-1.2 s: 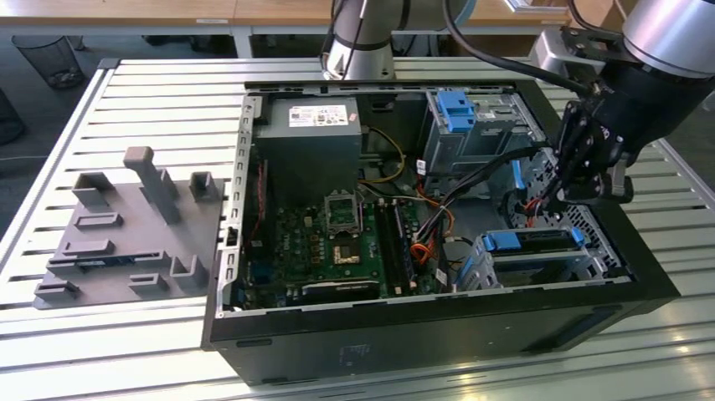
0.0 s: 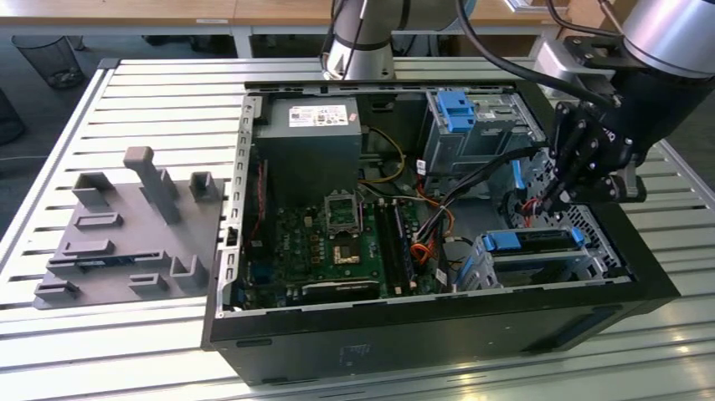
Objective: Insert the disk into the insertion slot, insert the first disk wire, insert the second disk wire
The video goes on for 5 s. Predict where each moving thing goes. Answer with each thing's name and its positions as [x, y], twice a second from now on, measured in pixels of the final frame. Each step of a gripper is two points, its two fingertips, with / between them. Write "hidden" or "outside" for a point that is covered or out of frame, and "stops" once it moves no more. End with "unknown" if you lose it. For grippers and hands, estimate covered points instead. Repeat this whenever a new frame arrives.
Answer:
gripper: [551, 202]/[553, 207] [551, 204]/[554, 209] [554, 209]/[556, 214] [555, 212]/[558, 217] [557, 215]/[560, 221] [556, 217]/[560, 222] [554, 219]/[558, 225] [553, 223]/[556, 228] stops

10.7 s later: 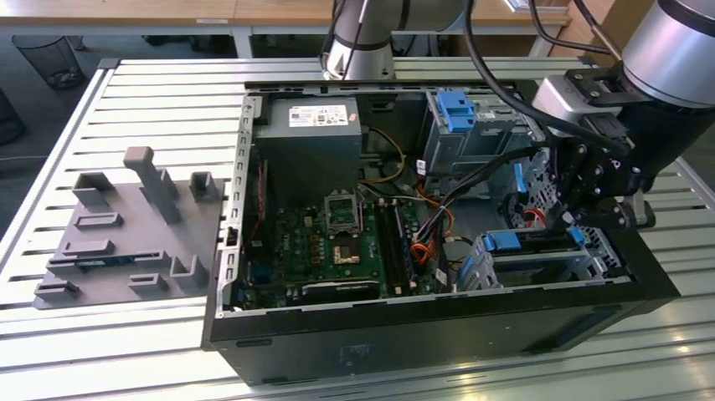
gripper: [555, 225]/[555, 225] [550, 225]/[550, 226] [543, 226]/[544, 226] [542, 224]/[542, 224] [545, 216]/[545, 216] [545, 210]/[545, 210] [536, 209]/[536, 210] [531, 207]/[532, 207] [527, 199]/[527, 200] [521, 189]/[522, 190] [518, 186]/[519, 187]

